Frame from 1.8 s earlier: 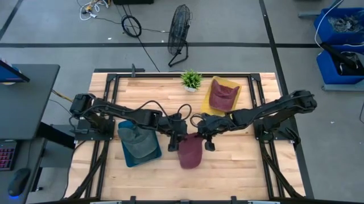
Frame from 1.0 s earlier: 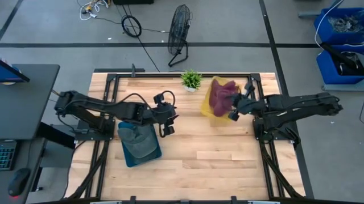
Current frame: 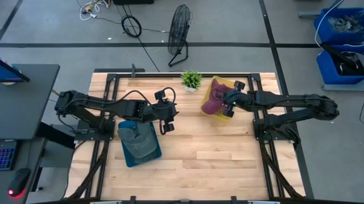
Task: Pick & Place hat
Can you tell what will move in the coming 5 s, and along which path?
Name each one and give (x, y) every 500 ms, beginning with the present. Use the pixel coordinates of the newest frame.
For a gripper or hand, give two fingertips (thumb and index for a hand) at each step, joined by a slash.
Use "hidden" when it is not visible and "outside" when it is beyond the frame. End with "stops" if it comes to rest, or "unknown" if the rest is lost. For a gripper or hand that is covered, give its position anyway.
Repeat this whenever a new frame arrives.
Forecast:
maroon cap: (217, 99) (216, 98) (216, 97) (214, 96) (217, 96) (221, 95) (225, 94) stops
robot's left gripper: (177, 104)/(178, 111) (177, 104)/(178, 111) (176, 104)/(179, 111) (176, 104)/(179, 111) (176, 105)/(179, 111) (165, 96)/(168, 103) (135, 93)/(139, 100) (147, 114)/(149, 120) (140, 103)/(142, 109) (131, 97)/(134, 103) (135, 101)/(138, 107)
robot's right gripper: (224, 96)/(224, 96) (225, 96)/(227, 93) (230, 91)/(231, 86) (220, 94)/(220, 89) (223, 95)/(224, 92) (226, 87)/(227, 83) (221, 104)/(221, 99) (224, 109)/(224, 105) (228, 109)/(229, 104) (230, 108)/(231, 104) (227, 107)/(228, 103)

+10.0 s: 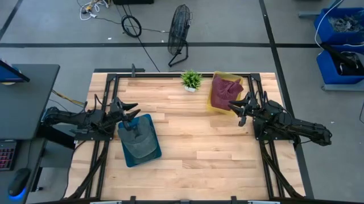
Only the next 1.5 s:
gloved hand: outside (1, 178)/(10, 175) (6, 186)/(14, 175) (6, 186)/(14, 175)

